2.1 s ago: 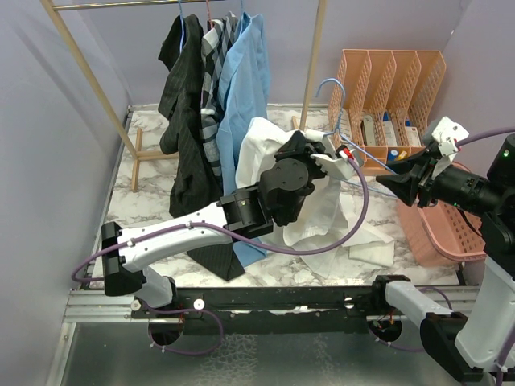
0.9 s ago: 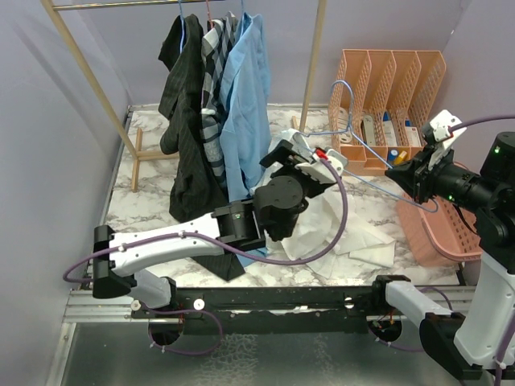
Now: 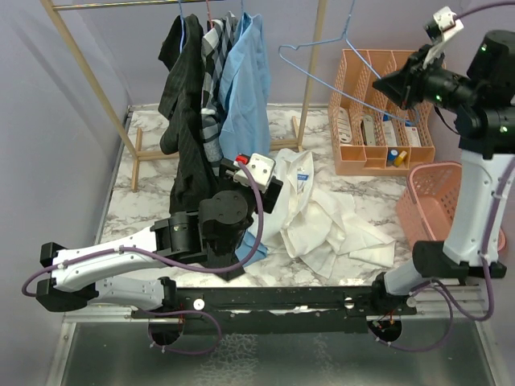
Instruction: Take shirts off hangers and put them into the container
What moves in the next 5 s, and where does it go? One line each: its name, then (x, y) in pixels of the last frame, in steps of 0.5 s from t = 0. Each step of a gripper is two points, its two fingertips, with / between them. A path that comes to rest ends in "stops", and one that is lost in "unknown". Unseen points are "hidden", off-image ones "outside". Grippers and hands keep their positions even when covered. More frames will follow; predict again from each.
light blue wire hanger: (347, 66) (342, 36) (312, 37) (315, 31) (308, 38) (301, 45) (295, 52) stops
robot's left gripper: (246, 166)/(273, 176) (246, 167)/(272, 177) (247, 167)/(273, 178) (247, 168)/(273, 178) (250, 170)/(275, 180) (245, 178)/(270, 187) (243, 183)/(268, 192) (249, 186)/(273, 195) stops
robot's right gripper: (376, 81)/(376, 81) (369, 51)/(369, 51) (338, 50)/(338, 50) (332, 45)/(332, 45) (323, 65)/(333, 61) (349, 120)/(377, 100) (324, 211)/(339, 192) (304, 221)/(317, 206) (290, 213)/(306, 197) (287, 221)/(303, 204) (294, 213)/(294, 212)

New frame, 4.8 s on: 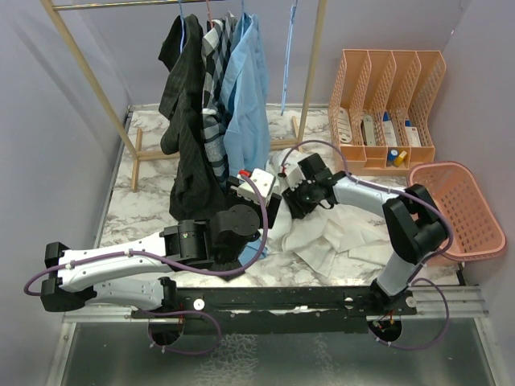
white shirt: (320, 219) (327, 206) (373, 191) (420, 175) (430, 178) (423, 186) (421, 190) stops
light blue wire hanger: (289, 51) (301, 51) (296, 51) (292, 51) (296, 51) (293, 51) (292, 51) (292, 51) (297, 51) (291, 51) (299, 51)
robot's left gripper: (251, 187)/(274, 196) (253, 187)/(276, 196) (261, 188)/(283, 198) (258, 186)/(281, 196) (265, 187)/(288, 197) (267, 189)/(289, 201) (272, 192)/(293, 204) (272, 194)/(295, 207) stops
robot's right gripper: (292, 216)/(298, 209) (313, 185)/(313, 184) (405, 82)/(406, 82) (497, 119)/(498, 120) (462, 172)/(462, 172) (441, 206)/(442, 206) (426, 230)/(427, 230) (448, 187)/(471, 185) (442, 143)/(468, 137) (386, 156)/(411, 144) (395, 159)/(420, 144)

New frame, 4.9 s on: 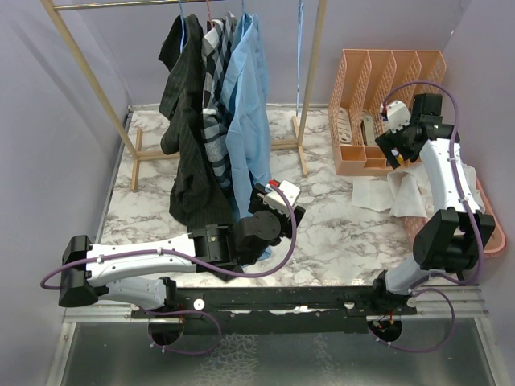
white shirt: (425, 191) (425, 191) (425, 191) (425, 191) (425, 191) (428, 190) (430, 189) (433, 188) (438, 193) (437, 197) (434, 201)
light blue wire hanger: (300, 51) (295, 51) (294, 51) (296, 51) (289, 51) (292, 51) (295, 51) (298, 51) (295, 51) stops
robot's left gripper: (274, 195)/(296, 208) (270, 201)/(292, 213) (266, 207)/(288, 219) (266, 209)/(287, 221) (260, 212)/(281, 223) (260, 213)/(281, 224) (262, 214)/(282, 225) (268, 214)/(288, 225) (271, 210)/(292, 223) (277, 207)/(297, 220) (299, 204)/(319, 219)
robot's right gripper: (393, 161)/(418, 146) (394, 160)/(418, 144) (395, 168)/(417, 151) (383, 174)/(402, 156) (385, 176)/(402, 155) (390, 177)/(402, 161) (397, 167)/(397, 167) (448, 113)/(448, 113) (460, 159)/(460, 159) (439, 193)/(439, 193) (450, 210)/(450, 210)

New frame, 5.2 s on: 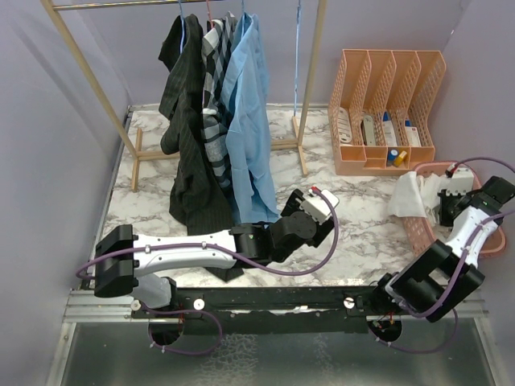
white shirt: (434, 204) (434, 204) (434, 204) (434, 204) (434, 204) (434, 204) (436, 204) (437, 204) (440, 205) (443, 209) (441, 211)
robot's left gripper: (306, 205)/(325, 221) (304, 208)/(324, 224) (301, 211)/(321, 226) (304, 209)/(324, 225) (297, 216)/(316, 231) (287, 221)/(306, 235) (284, 224)/(302, 237) (283, 225)/(302, 238) (283, 224)/(302, 237) (285, 222)/(303, 236) (288, 221)/(307, 234)
robot's right gripper: (440, 217)/(440, 217) (430, 221)/(444, 219) (430, 175)/(461, 159) (364, 205)/(383, 191) (378, 204)/(399, 188) (384, 205)/(400, 186) (393, 208)/(404, 186) (400, 195)/(403, 188) (399, 153)/(399, 153) (451, 188)/(451, 188) (424, 210)/(424, 210)

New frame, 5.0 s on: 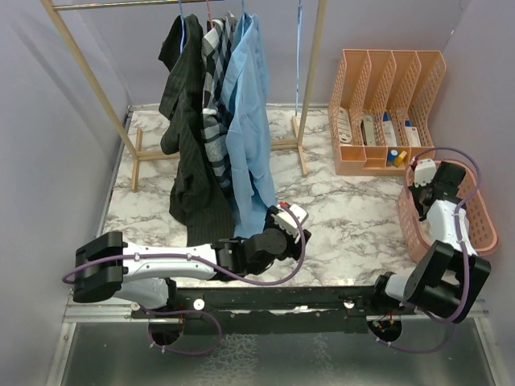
light blue wire hanger: (299, 51) (288, 51) (297, 51) (298, 51) (295, 51) (292, 51) (295, 51) stops
light blue shirt: (248, 137) (248, 137) (248, 137) (248, 137) (248, 137) (248, 137) (248, 137) (248, 137) (248, 137) (251, 136) (261, 135)
light blue wire hanger: (243, 50) (243, 50) (243, 50) (243, 50) (243, 50) (243, 50) (243, 50) (243, 50) (243, 50) (246, 50) (254, 49)
robot's left gripper: (288, 221)/(307, 234) (289, 218)/(308, 233) (284, 217)/(304, 231) (283, 214)/(304, 227) (289, 201)/(311, 215) (281, 181)/(305, 194) (266, 153)/(293, 165) (206, 147)/(235, 151) (206, 152)/(235, 156) (212, 155)/(241, 160) (222, 157)/(250, 163)
robot's right gripper: (424, 210)/(424, 210) (425, 186)/(450, 184) (424, 132)/(450, 123) (424, 72)/(438, 62) (339, 120)/(348, 112) (314, 91)/(326, 80) (270, 83)/(285, 68) (245, 78)/(262, 62) (237, 84)/(253, 69) (231, 89)/(242, 80) (263, 79)/(273, 73)

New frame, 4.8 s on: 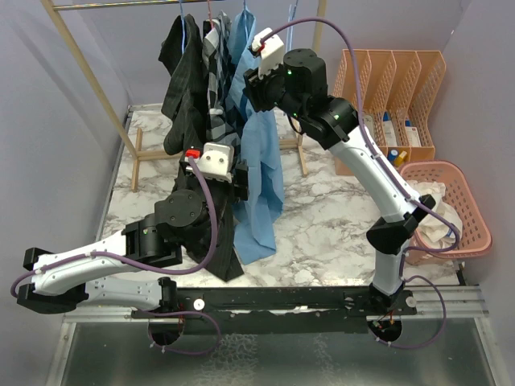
light blue wire hanger: (290, 51) (308, 47) (302, 47) (301, 46) (295, 51) (292, 51) (297, 48) (303, 46) (298, 46) stops
light blue shirt: (255, 135) (271, 135) (268, 135) (266, 136) (265, 136) (265, 135) (268, 131) (274, 127) (300, 142) (320, 178) (327, 190)
light blue wire hanger: (249, 50) (262, 47) (258, 47) (255, 49) (253, 49) (253, 49) (258, 46) (272, 42) (297, 59) (315, 118) (325, 147)
robot's left gripper: (216, 156)/(244, 161) (224, 158)/(252, 164) (225, 161)/(253, 167) (227, 162)/(254, 168) (232, 163)/(259, 170) (234, 164)/(261, 171) (236, 164)/(263, 171) (239, 165)/(269, 173) (246, 155)/(279, 167) (259, 132)/(296, 150) (261, 148)/(294, 167)
robot's right gripper: (245, 88)/(255, 81) (290, 68)/(298, 63) (279, 76)/(287, 71) (270, 84)/(286, 74) (269, 86)/(287, 74) (261, 92)/(266, 88) (272, 81)/(272, 81) (296, 50)/(296, 50) (327, 64)/(327, 64) (358, 146)/(358, 146) (363, 174)/(363, 174)

